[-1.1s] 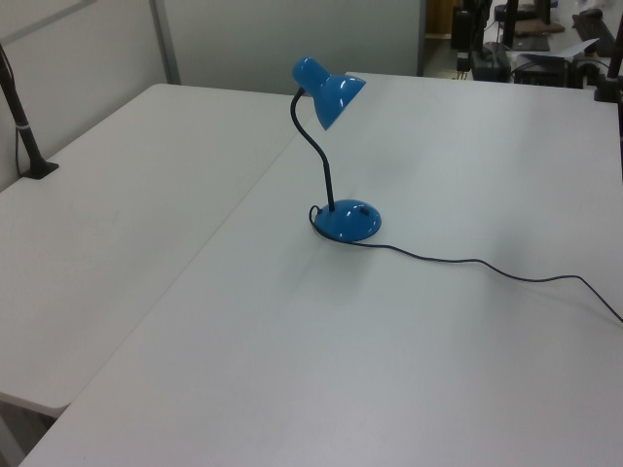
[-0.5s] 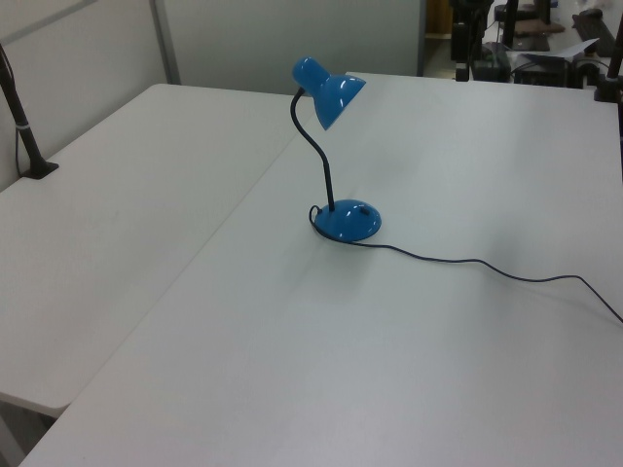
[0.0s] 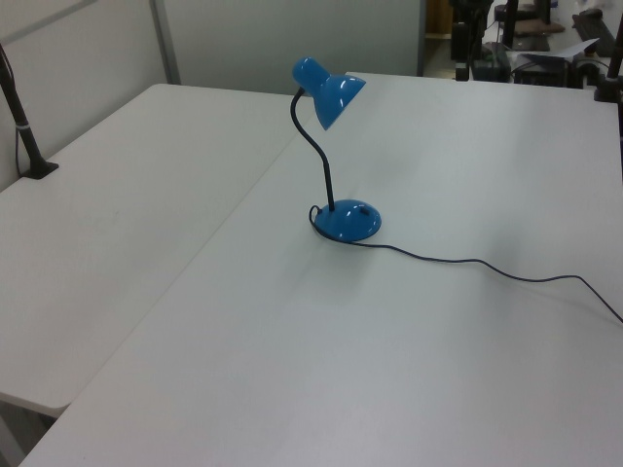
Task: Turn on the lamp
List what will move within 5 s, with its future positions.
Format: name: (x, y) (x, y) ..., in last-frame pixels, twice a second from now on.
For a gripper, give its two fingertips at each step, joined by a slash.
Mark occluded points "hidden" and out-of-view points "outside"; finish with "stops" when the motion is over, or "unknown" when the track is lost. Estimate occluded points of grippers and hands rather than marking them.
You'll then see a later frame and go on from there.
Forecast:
gripper: (475, 60)/(463, 79) (473, 69)/(464, 83) (465, 81)/(463, 85) (436, 114)/(436, 114) (411, 154)/(411, 154) (381, 180)/(381, 181) (370, 198)/(370, 198) (366, 205)/(366, 205) (363, 207)/(363, 207) stops

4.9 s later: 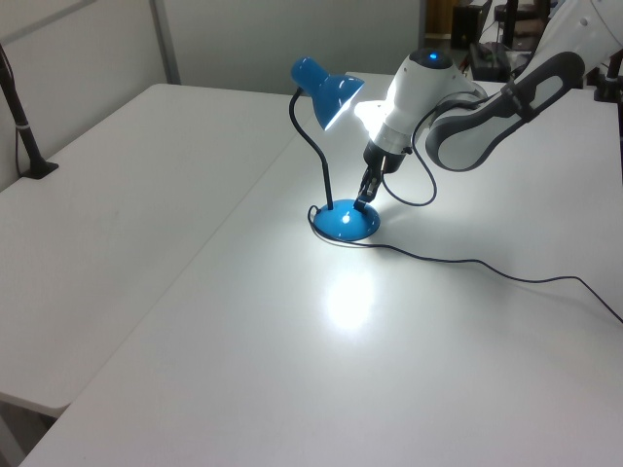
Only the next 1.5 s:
gripper: (359, 207)/(358, 207) (384, 189)/(384, 189) (416, 159)/(416, 159) (443, 120)/(442, 121)

